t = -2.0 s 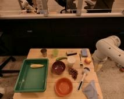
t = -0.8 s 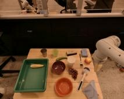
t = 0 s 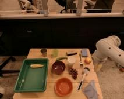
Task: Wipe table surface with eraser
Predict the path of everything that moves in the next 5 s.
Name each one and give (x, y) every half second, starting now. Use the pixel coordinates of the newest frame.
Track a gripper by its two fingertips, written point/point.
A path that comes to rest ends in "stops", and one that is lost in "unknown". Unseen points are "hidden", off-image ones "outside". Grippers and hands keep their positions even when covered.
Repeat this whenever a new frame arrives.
robot's right gripper: (95, 71)/(92, 57) (95, 69)/(91, 55) (89, 65)/(86, 53) (86, 65)/(83, 53) (86, 65)/(83, 53) (86, 62)/(83, 51) (85, 61)/(82, 50) (83, 61)/(81, 50) (80, 61)/(78, 50) (79, 61)/(76, 51) (78, 60)/(75, 50)

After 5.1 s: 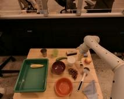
robot's right gripper: (78, 60)/(75, 50) (77, 60)/(75, 49) (76, 58)/(74, 48) (74, 57)/(73, 47) (74, 57)/(72, 47) (74, 57)/(72, 47) (74, 56)/(72, 47) (74, 56)/(72, 48) (73, 54)/(73, 51) (74, 53)/(74, 52) (74, 53)/(74, 52)

